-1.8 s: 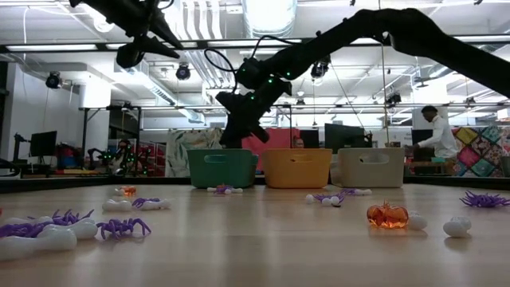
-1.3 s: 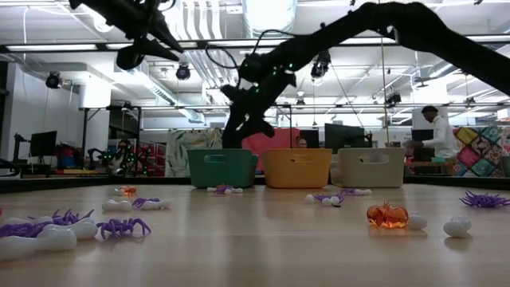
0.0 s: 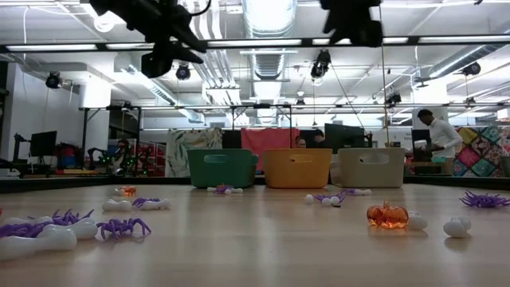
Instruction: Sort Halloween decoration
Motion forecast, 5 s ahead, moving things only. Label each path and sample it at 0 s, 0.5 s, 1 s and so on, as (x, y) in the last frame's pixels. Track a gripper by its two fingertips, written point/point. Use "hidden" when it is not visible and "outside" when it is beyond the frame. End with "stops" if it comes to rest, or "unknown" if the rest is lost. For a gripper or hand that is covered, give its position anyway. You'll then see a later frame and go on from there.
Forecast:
purple toy spider: (146, 203) (146, 203) (146, 203) (146, 203) (146, 203) (146, 203) (146, 203) (148, 201) (155, 199) stops
robot's left gripper: (202, 60)/(205, 53) (199, 63)/(203, 53) (178, 105)/(185, 91) (149, 163)/(167, 149) (143, 162)/(152, 152) (152, 157)/(152, 157) (161, 180)/(161, 180) (156, 199)/(156, 199) (165, 179)/(165, 179) (149, 161)/(149, 161) (161, 170)/(156, 165)
robot's right gripper: (328, 35)/(331, 44) (379, 88)/(384, 94) (393, 92)/(397, 98) (362, 77)/(366, 84) (357, 79)/(360, 84) (357, 80)/(360, 85) (357, 80)/(360, 85) (357, 80)/(360, 85) (357, 80)/(360, 85) (355, 80)/(358, 86) (352, 81)/(355, 86)

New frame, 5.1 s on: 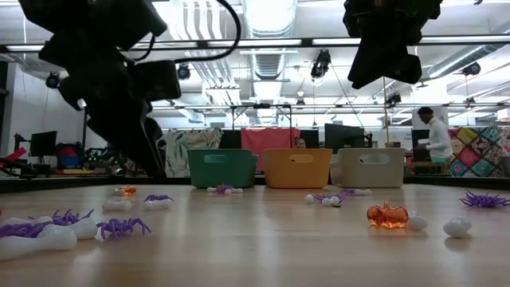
purple toy spider: (159, 199) (163, 195) (168, 191) (173, 187) (204, 126) (234, 107) (265, 95) (302, 104) (333, 103) (351, 116) hidden
robot's left gripper: (161, 179)/(154, 173) (158, 202)/(154, 202) (158, 196)/(158, 196) (167, 182)/(167, 182) (202, 120)/(202, 120) (235, 86)/(235, 86) (259, 94)/(259, 94) (299, 101)/(299, 101) (333, 98)/(333, 98) (346, 118)/(346, 118) (326, 109)/(331, 105)
robot's right gripper: (352, 81)/(355, 86) (353, 81)/(355, 86) (353, 81)/(355, 86) (353, 81)/(355, 86) (351, 78)/(354, 83) (316, 55)/(319, 59) (320, 71)/(323, 74) (330, 74)/(333, 77) (341, 46)/(344, 49) (340, 50)/(343, 53) (337, 59)/(340, 62)

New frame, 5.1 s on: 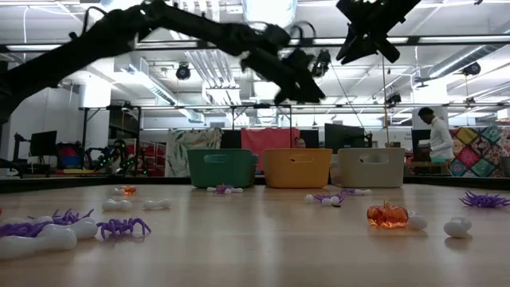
white toy bone: (363, 192) (363, 192) (363, 192) (363, 192) (363, 192) (363, 192) (363, 192) (363, 192) (363, 192) (354, 179) (333, 145)
robot's left gripper: (316, 97)/(320, 93) (256, 65)/(256, 63) (234, 47)/(234, 45) (213, 16)/(212, 12) (205, 3)/outside (203, 18)/(203, 14) (210, 13)/(210, 8) (215, 4)/outside (223, 11)/(223, 7) stops
robot's right gripper: (336, 62)/(339, 65) (318, 100)/(321, 103) (294, 125)/(297, 128) (302, 104)/(304, 108) (320, 81)/(322, 86) (357, 93)/(357, 98) (389, 160)/(385, 162) (371, 182)/(365, 182) (369, 196)/(363, 195) (368, 197)/(367, 197) (368, 174)/(368, 174)

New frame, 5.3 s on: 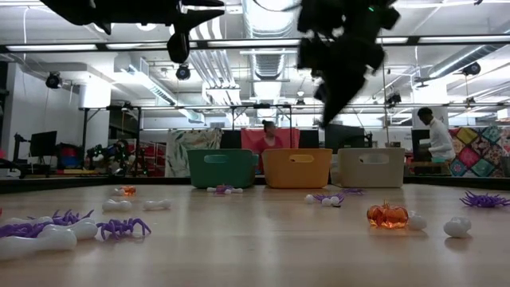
white toy bone: (320, 124) (249, 90) hidden hidden hidden hidden hidden hidden hidden hidden hidden
robot's left gripper: (223, 10)/(223, 6) outside outside outside outside (198, 63)/(199, 59) (132, 130)/(135, 128) (133, 157)/(136, 155) (137, 166)/(143, 164) (125, 180)/(137, 176) (122, 188)/(135, 186)
robot's right gripper: (321, 125)/(321, 125) (247, 93)/(247, 93) (225, 134)/(225, 134) (222, 149)/(222, 149) (223, 141)/(228, 144) (270, 106)/(273, 110) (289, 61)/(291, 65) (292, 15)/(292, 20) outside/(293, 1) (296, 1)/(295, 7) (297, 21)/(296, 27)

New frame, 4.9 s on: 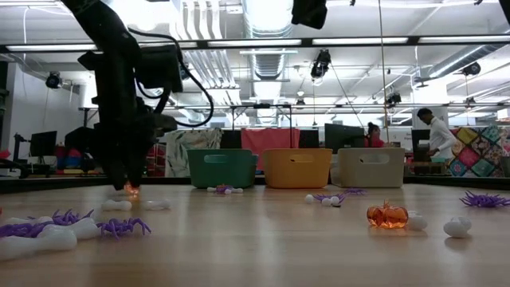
translucent orange pumpkin: (131, 189) (134, 190) (132, 190) (132, 191) (153, 170) (197, 125) (237, 108) (273, 115) hidden hidden hidden
robot's left gripper: (120, 188)/(133, 186) (127, 187)/(140, 185) (126, 194)/(139, 192) (129, 193)/(136, 193) (151, 171)/(157, 170) (198, 127)/(203, 124) (248, 96)/(252, 92) (275, 115)/(279, 113) (281, 134)/(285, 132) (289, 147)/(292, 146) (287, 155)/(288, 155)
robot's right gripper: (296, 15)/(296, 21) (298, 26)/(298, 32) (297, 26)/(297, 32) (300, 33)/(299, 39) (301, 35)/(300, 40) (309, 17)/(308, 23) outside/(311, 2) outside outside outside outside

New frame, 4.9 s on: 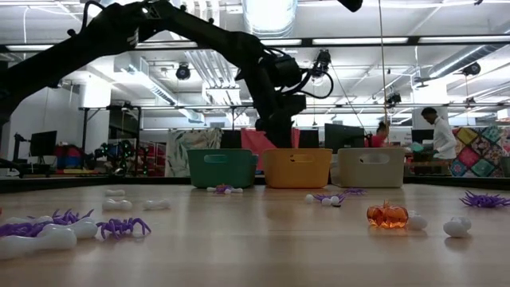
robot's left gripper: (287, 153)/(289, 153) (283, 165)/(286, 165) (283, 165)/(286, 165) (282, 165)/(286, 165) (282, 142)/(286, 141) (268, 88)/(271, 85) (234, 70)/(237, 65) (197, 71)/(201, 64) (167, 88)/(171, 80) (175, 86)/(179, 78) (175, 88)/(180, 81)
robot's right gripper: outside outside outside outside outside/(318, 0) outside/(322, 3) (321, 21)/(323, 26) (312, 57)/(315, 62) (347, 113)/(350, 115) (352, 159)/(358, 158) (362, 196)/(367, 189)

